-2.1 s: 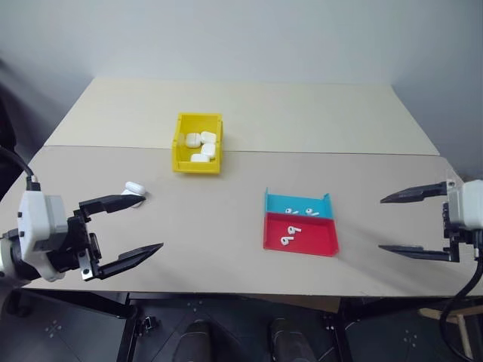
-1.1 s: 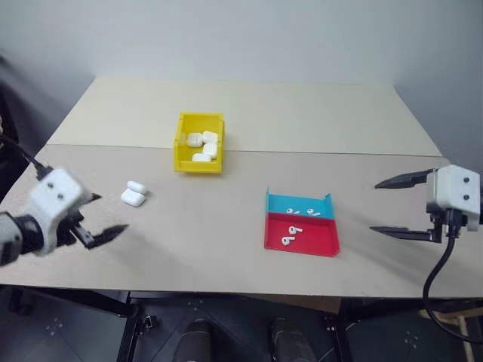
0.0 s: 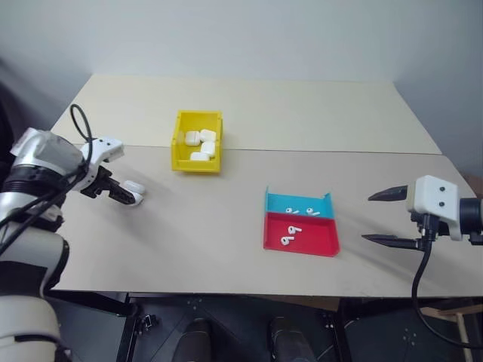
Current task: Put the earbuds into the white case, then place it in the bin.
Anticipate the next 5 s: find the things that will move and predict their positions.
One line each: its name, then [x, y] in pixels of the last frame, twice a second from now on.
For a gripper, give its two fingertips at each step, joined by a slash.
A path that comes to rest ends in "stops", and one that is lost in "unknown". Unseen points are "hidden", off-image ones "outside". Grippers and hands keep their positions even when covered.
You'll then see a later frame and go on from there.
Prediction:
white earbud case: [133, 194] [133, 194] [137, 181] [142, 165] [192, 166] [213, 203] [214, 230] [218, 227] [219, 228] [219, 228] [226, 222]
left gripper: [121, 183]/[136, 201] [127, 188]/[141, 204] [131, 175]/[146, 192] [136, 160]/[152, 177] [187, 159]/[206, 182] [207, 192]/[226, 219] [211, 216]/[226, 246] [216, 213]/[231, 241] [217, 214]/[232, 242] [217, 215]/[232, 243] [224, 209]/[240, 239]
right gripper: [368, 199]/[361, 236] [368, 205]/[361, 241] [369, 205]/[361, 241] [370, 203]/[361, 240] [355, 204]/[354, 244] [310, 216]/[313, 249] [285, 230]/[290, 250] [285, 234]/[288, 247] [286, 235]/[288, 245] [286, 236]/[287, 244] [286, 218]/[286, 226]

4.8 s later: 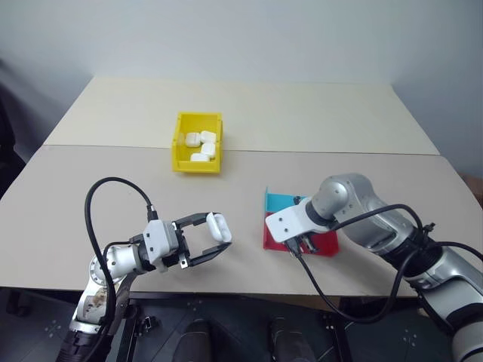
white earbud case: [219, 228] [238, 214] [257, 201] [262, 198] [263, 197] [263, 197] [263, 200] [233, 221] [219, 236] stops
white earbud: hidden hidden [292, 140] [282, 161] [270, 181] [266, 185] [266, 189] [237, 213] [221, 228] stops
left gripper: [217, 215]/[232, 243] [236, 200]/[252, 233] [256, 185]/[272, 222] [261, 181]/[278, 220] [263, 181]/[279, 220] [262, 181]/[279, 220] [261, 183]/[278, 222] [232, 206]/[245, 241] [217, 222]/[230, 253] [219, 224]/[234, 253] [220, 222]/[234, 252]
right gripper: [285, 237]/[287, 243] [286, 190]/[285, 200] [287, 143]/[284, 156] [277, 153]/[275, 169] [265, 173]/[264, 189] [263, 175]/[262, 194] [266, 171]/[264, 205] [285, 177]/[285, 207] [294, 180]/[299, 201] [305, 188]/[310, 206] [307, 197]/[312, 212]

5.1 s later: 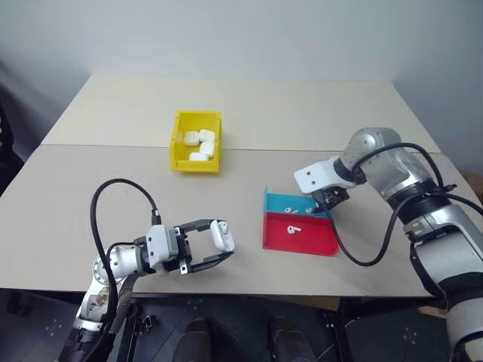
white earbud: [312, 212] [312, 212] [309, 210] [311, 210] [311, 210] [310, 205] [311, 206] [310, 203] [310, 202] hidden hidden

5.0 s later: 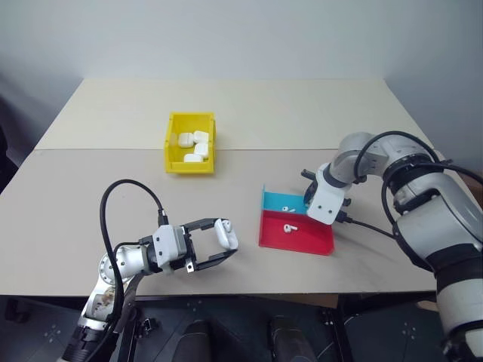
white earbud case: [226, 235] [226, 234] [227, 233] [245, 186] [271, 187] [269, 189] [269, 189] [269, 189] [274, 188] [284, 187] [291, 186]
white earbud: [228, 226] [228, 225] [228, 224] [246, 176] [274, 178] [272, 179] [272, 180] [272, 180] [278, 180] [289, 179] [295, 179]
white earbud: hidden hidden [302, 195] [318, 147] [306, 149] [278, 187] [277, 192] [276, 195] [281, 195] [291, 193] [297, 192]
left gripper: [224, 221]/[238, 250] [224, 219]/[238, 249] [225, 219]/[239, 247] [241, 172]/[260, 203] [267, 172]/[285, 208] [266, 173]/[282, 209] [265, 174]/[281, 211] [265, 174]/[281, 211] [271, 173]/[286, 209] [281, 170]/[296, 206] [288, 167]/[301, 204]
right gripper: [305, 203]/[311, 208] [304, 201]/[310, 207] [298, 193]/[303, 198] [315, 141]/[312, 154] [307, 142]/[303, 153] [278, 180]/[274, 192] [278, 186]/[273, 197] [277, 188]/[271, 204] [271, 184]/[267, 198] [260, 175]/[259, 183] [253, 173]/[254, 178]

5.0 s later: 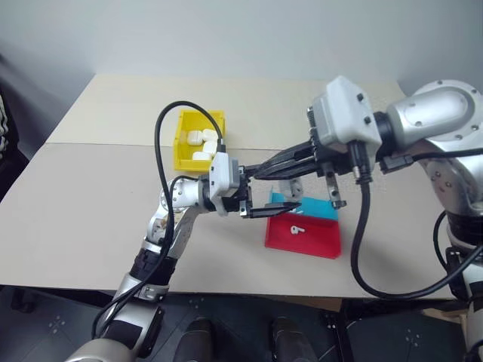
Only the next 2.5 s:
white earbud case: [291, 186] [291, 186] [281, 171] hidden hidden [191, 147]
left gripper: [288, 167]/[301, 204] [285, 165]/[299, 204] [276, 156]/[291, 190] [193, 123]/[217, 116] [184, 127]/[221, 118] [173, 156]/[201, 172]
right gripper: [253, 173]/[254, 178] [263, 173]/[265, 178] [277, 114]/[279, 117] [302, 130]/[303, 133] [299, 141]/[300, 144] [330, 184]/[332, 187]

